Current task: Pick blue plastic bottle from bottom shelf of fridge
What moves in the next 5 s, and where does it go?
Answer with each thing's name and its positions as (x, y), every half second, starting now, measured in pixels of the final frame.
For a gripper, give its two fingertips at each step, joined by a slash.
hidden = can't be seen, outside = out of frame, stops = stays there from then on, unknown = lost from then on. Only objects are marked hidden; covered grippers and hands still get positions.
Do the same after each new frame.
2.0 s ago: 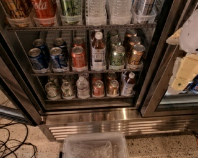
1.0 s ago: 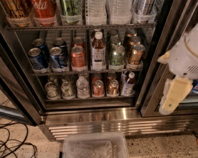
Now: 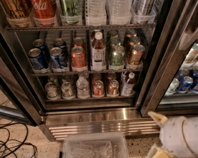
robot gripper: (147, 157)/(149, 113) (131, 157)/(142, 130) (122, 157)/(141, 132) (120, 157)/(141, 131) (116, 157)/(148, 123) (125, 142)/(162, 115) (129, 127)/(173, 104) (130, 120)/(173, 99) (118, 123)/(154, 99) (106, 125)/(138, 98) (99, 122)/(131, 98)

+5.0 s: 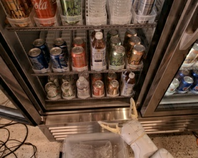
robot gripper: (99, 122)/(131, 98) (94, 117)/(130, 100) (97, 112)/(130, 103) (103, 112)/(134, 105) (111, 110)/(135, 104) (107, 113)/(140, 106) (104, 113)/(139, 106) (108, 109)/(136, 103) (111, 104)/(132, 100) (112, 100)/(133, 98) (112, 98)/(132, 95)

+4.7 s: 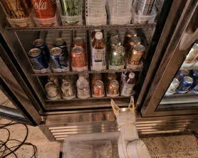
robot gripper: (111, 99)/(132, 97) (112, 97)/(132, 94) (115, 95)/(134, 93) (118, 94)/(137, 92) (120, 91)/(136, 91) (119, 89)/(135, 89) (119, 87)/(135, 87) (119, 86)/(135, 86) (120, 85)/(135, 86) (121, 85)/(135, 86) (122, 86)/(136, 86)

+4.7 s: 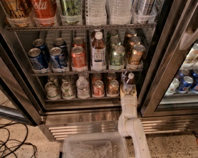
tea bottle with blue label: (128, 85) (130, 86) (131, 88) (133, 91) (134, 94) (133, 94) (133, 94) (133, 95) (133, 96) (132, 97) (131, 98)
second tea bottle with blue label: (125, 78) (126, 78) (127, 79) (128, 81) (129, 84) stops
robot gripper: (122, 85)/(135, 85) (123, 86)/(137, 87) (123, 87)/(139, 88) (124, 90)/(142, 91) (125, 94)/(142, 94) (124, 94)/(142, 95) (123, 94)/(141, 95) (123, 95)/(141, 95) (123, 95)/(141, 96) (122, 96)/(140, 97) (121, 98)/(138, 98)

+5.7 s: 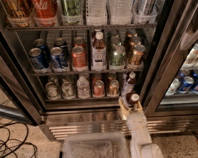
tea bottle with blue label: (130, 99) (127, 111) (120, 124) (121, 124) (119, 124) (117, 125) (117, 126) (117, 126) (117, 126) (117, 127) (116, 128)
robot gripper: (120, 98)/(137, 98) (117, 112)/(134, 108) (112, 129)/(126, 120) (112, 129)/(127, 120) (111, 129)/(125, 119) (109, 130)/(123, 119) (109, 131)/(123, 120) (109, 131)/(123, 120) (109, 132)/(122, 120) (109, 133)/(122, 120) (109, 134)/(121, 121)

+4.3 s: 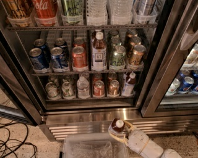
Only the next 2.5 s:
robot gripper: (109, 132)/(122, 120) (109, 133)/(121, 121) (109, 135)/(120, 121) (109, 136)/(120, 121) (110, 136)/(120, 121) (109, 138)/(118, 122)

